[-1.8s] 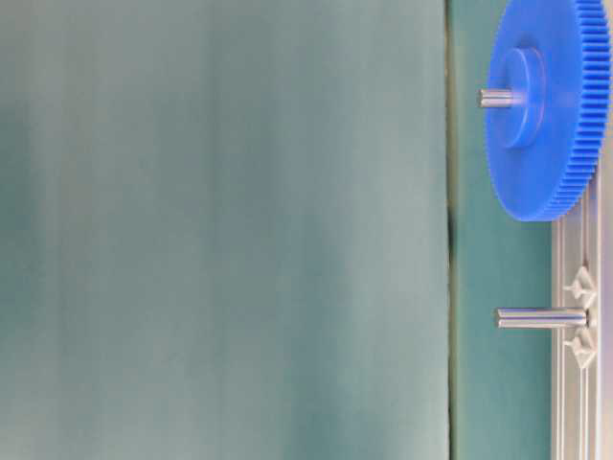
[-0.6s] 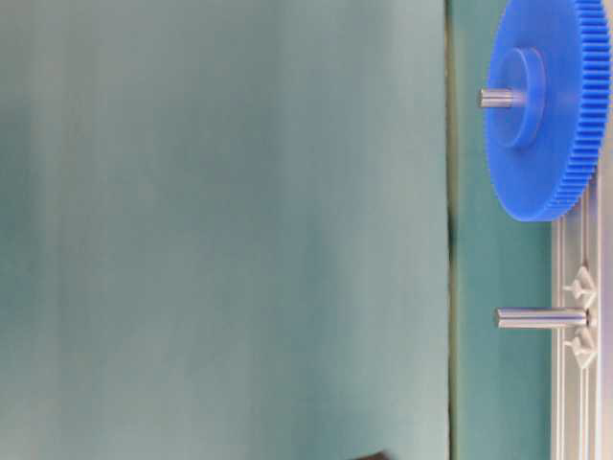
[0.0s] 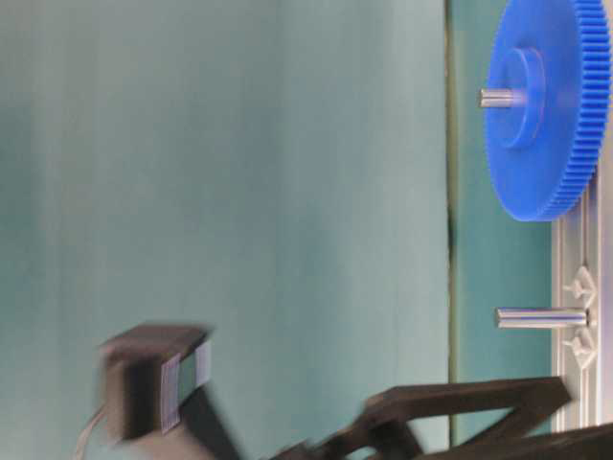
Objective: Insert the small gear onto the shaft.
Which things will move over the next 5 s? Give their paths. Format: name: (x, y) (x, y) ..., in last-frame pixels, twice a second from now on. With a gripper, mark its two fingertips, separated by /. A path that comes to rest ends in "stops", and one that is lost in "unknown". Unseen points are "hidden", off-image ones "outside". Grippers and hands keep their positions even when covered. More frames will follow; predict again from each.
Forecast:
black robot gripper: (567, 391)/(611, 437) outside outside outside outside outside outside outside outside outside (434, 336)/(460, 361)

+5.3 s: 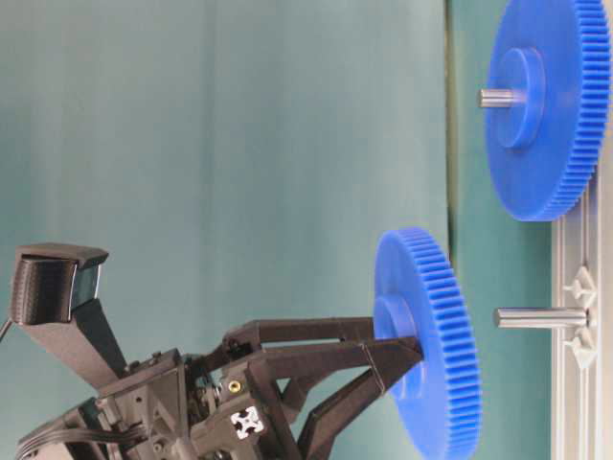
small blue gear: (428, 344) (454, 330) (476, 318) (491, 310) (495, 301) (496, 308) (498, 315) (503, 320) (526, 320) (549, 319) (563, 319)
black robot gripper: (398, 328)/(420, 350) (424, 314)/(448, 334) (448, 303)/(473, 320) (462, 292)/(488, 307) (465, 282)/(490, 296) (466, 290)/(491, 306) (467, 298)/(492, 316) (463, 307)/(488, 327) (431, 326)/(456, 346) (399, 345)/(424, 365) (357, 369)/(378, 390)

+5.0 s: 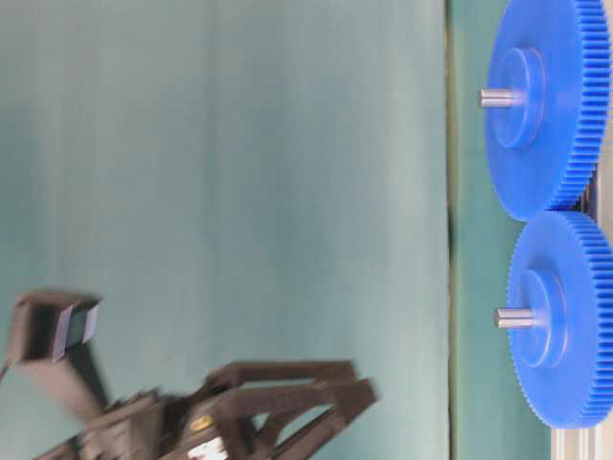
black robot gripper: (354, 371)/(375, 391) (297, 423)/(306, 458) outside outside outside outside outside outside outside outside outside

